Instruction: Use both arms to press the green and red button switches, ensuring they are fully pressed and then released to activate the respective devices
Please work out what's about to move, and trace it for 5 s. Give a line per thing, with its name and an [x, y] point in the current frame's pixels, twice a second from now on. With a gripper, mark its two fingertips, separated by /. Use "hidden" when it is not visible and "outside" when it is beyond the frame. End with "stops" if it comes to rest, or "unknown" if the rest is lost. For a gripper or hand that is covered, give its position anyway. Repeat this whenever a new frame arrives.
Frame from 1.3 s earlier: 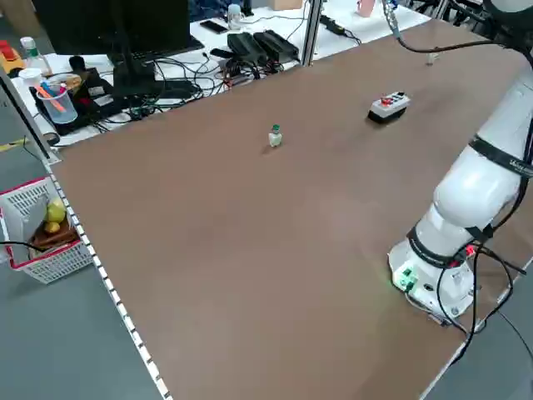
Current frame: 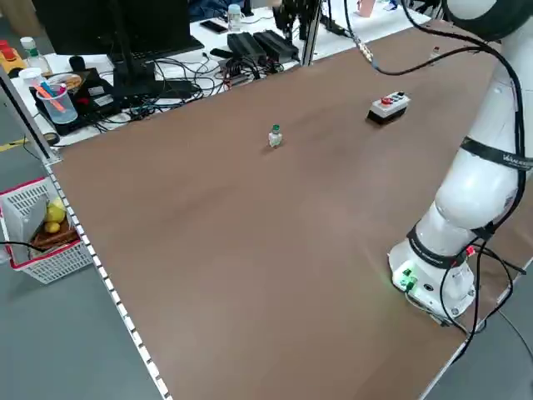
black robot gripper: [289, 42]/[302, 39] [287, 65]/[297, 64] [285, 89]/[292, 88] [283, 112]/[286, 112] [279, 122]/[281, 122] [278, 124]/[281, 124] [277, 125]/[280, 125] [277, 127]/[279, 127] stops

